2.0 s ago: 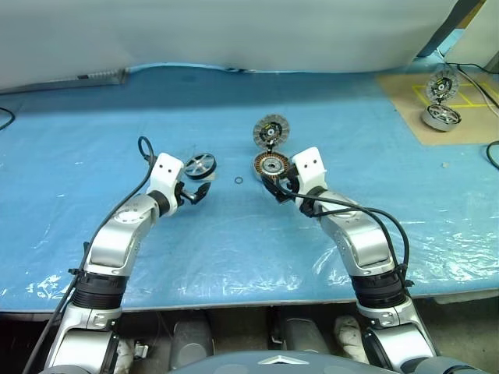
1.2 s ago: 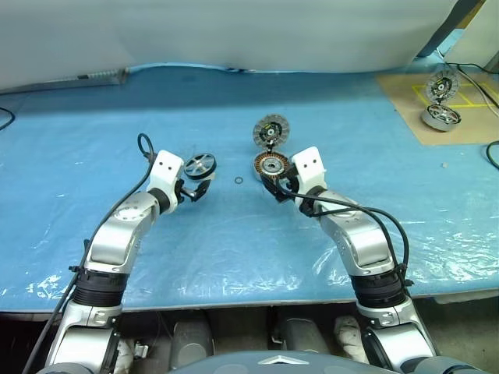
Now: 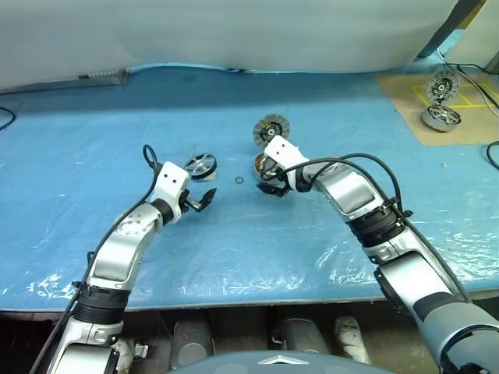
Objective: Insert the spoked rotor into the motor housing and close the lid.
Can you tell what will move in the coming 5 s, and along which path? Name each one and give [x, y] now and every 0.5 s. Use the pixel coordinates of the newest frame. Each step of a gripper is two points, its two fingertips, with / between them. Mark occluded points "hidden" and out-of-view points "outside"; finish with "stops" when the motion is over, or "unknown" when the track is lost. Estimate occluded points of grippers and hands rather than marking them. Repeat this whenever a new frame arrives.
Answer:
motor housing with copper coils: [271, 167] [271, 167] [253, 199] [248, 207] [254, 201] [258, 198] [258, 198] [262, 198] stops
round grey motor lid: [271, 131] [275, 131] [257, 160] [250, 167] [253, 161] [255, 158] [255, 158] [260, 159] stops
left gripper: [216, 188]/[184, 173] [217, 188]/[185, 174] [217, 190]/[185, 175] [216, 190]/[185, 175] [216, 190]/[184, 175] [220, 195]/[189, 178] [232, 203]/[211, 178] [235, 193]/[220, 172] [246, 188]/[235, 170] [247, 186]/[239, 172] [242, 187]/[235, 176]
right gripper: [257, 185]/[265, 157] [259, 175]/[271, 155] [242, 209]/[253, 185] [234, 218]/[245, 191] [235, 211]/[248, 183] [229, 206]/[245, 174] [255, 200]/[277, 181] [270, 203]/[293, 185] [272, 206]/[295, 187] [266, 207]/[289, 189] [264, 209]/[286, 189]

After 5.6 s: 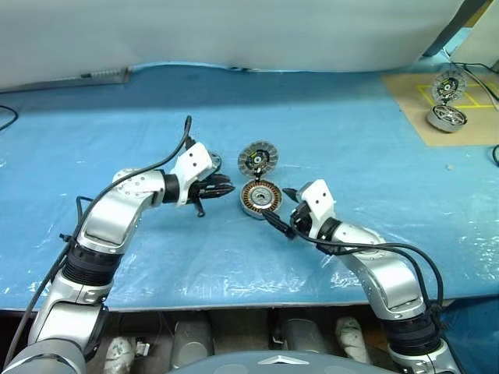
small dark ring washer: [233, 184] [246, 188] [257, 193] stops
left gripper: [235, 188]/[231, 180] [249, 193]/[244, 185] [262, 198]/[258, 190] [269, 199]/[262, 188] [259, 199]/[249, 186] [236, 205]/[232, 203] [234, 206]/[231, 203] stops
right gripper: [261, 211]/[282, 189] [262, 212]/[283, 191] [264, 212]/[284, 191] [264, 213]/[285, 192] [265, 208]/[281, 192] [263, 201]/[271, 192] [259, 199]/[262, 192] [257, 195]/[260, 190] [257, 191]/[260, 187] [258, 187]/[261, 183] [257, 181]/[260, 178]

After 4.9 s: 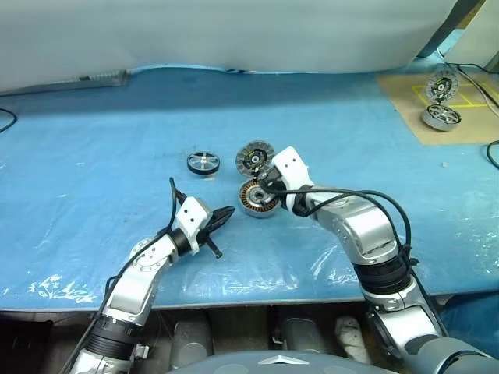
spoked rotor: [203, 163] [205, 163] [206, 163] [210, 162] [211, 162] [209, 162] [207, 163] [205, 163] [202, 162] [200, 162] [230, 171]
left gripper: [235, 208]/[232, 206] [218, 190]/[211, 185] [196, 159]/[184, 150] [202, 155]/[192, 144] [212, 161]/[201, 145] [214, 163]/[203, 148] [212, 165]/[203, 151] [209, 165]/[202, 153] [206, 163]/[200, 155] [202, 162]/[199, 157] [231, 168]/[229, 163]
right gripper: [258, 183]/[261, 180] [258, 181]/[261, 177] [263, 192]/[266, 189] [266, 195]/[269, 192] [268, 195]/[271, 192] [269, 195]/[272, 192] [269, 195]/[272, 192] [270, 196]/[273, 192] [270, 196]/[273, 192] [271, 196]/[275, 193] [280, 199]/[283, 195]

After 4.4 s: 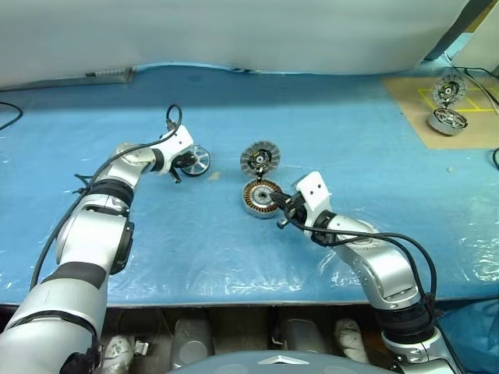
spoked rotor: [194, 161] [224, 169] [254, 178] [263, 183] [265, 188] [263, 192] [265, 192] [264, 192] [261, 196] stops
left gripper: [196, 161]/[193, 156] [225, 167]/[223, 162] [254, 173]/[252, 168] [264, 180]/[262, 175] [267, 184]/[264, 179] [265, 188]/[262, 183] [267, 189]/[265, 184] [267, 189]/[265, 183] [265, 193]/[262, 184] [266, 198]/[260, 176] [249, 195]/[244, 181]
right gripper: [270, 196]/[273, 192] [278, 198]/[281, 195] [287, 201]/[290, 197] [288, 211]/[291, 208] [288, 218]/[291, 215] [290, 218]/[293, 216] [291, 218]/[295, 216] [291, 219]/[294, 216] [291, 220]/[294, 217] [289, 219]/[292, 217] [277, 213]/[280, 210]

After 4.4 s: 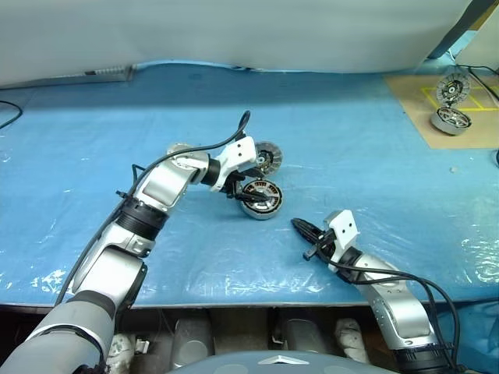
round grey motor lid: [262, 159] [262, 159] [262, 159] [262, 159] [262, 159] [265, 160] [272, 161] [274, 181] [273, 191] stops
left gripper: [270, 199]/[264, 175] [252, 196]/[247, 180] [235, 193]/[231, 185] [221, 189]/[218, 186] [223, 146]/[221, 144] [253, 150]/[250, 147] [273, 147]/[270, 144] [270, 171]/[267, 168] [265, 179]/[262, 175] [252, 187]/[249, 184] [243, 203]/[240, 200]
right gripper: [291, 221]/[294, 218] [279, 214]/[283, 211] [268, 208]/[271, 205] [259, 203]/[262, 200] [280, 215]/[283, 213] [280, 223]/[283, 221] [282, 225]/[285, 223] stops

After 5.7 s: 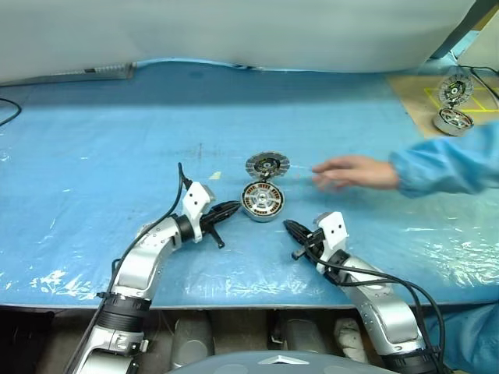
motor housing with copper coils: [263, 201] [260, 200] [257, 199] [257, 199] [255, 199] [255, 199] [256, 199] [256, 199] [255, 199] stops
round grey motor lid: [267, 165] [265, 164] [260, 164] [258, 168] [254, 190] [255, 195] [255, 195] [257, 195] [255, 195] stops
left gripper: [242, 204]/[239, 202] [241, 207]/[238, 205] [242, 209]/[239, 206] [239, 209]/[235, 206] [236, 209]/[233, 206] [233, 210]/[230, 207] [229, 211]/[225, 209] stops
right gripper: [283, 222]/[286, 220] [299, 185]/[302, 182] [283, 138]/[286, 135] [249, 155]/[252, 152] [239, 188]/[241, 184] [240, 192]/[249, 183] [238, 198]/[259, 180] [244, 197]/[263, 181] [243, 197]/[262, 181] [240, 197]/[260, 181] [239, 196]/[258, 180]

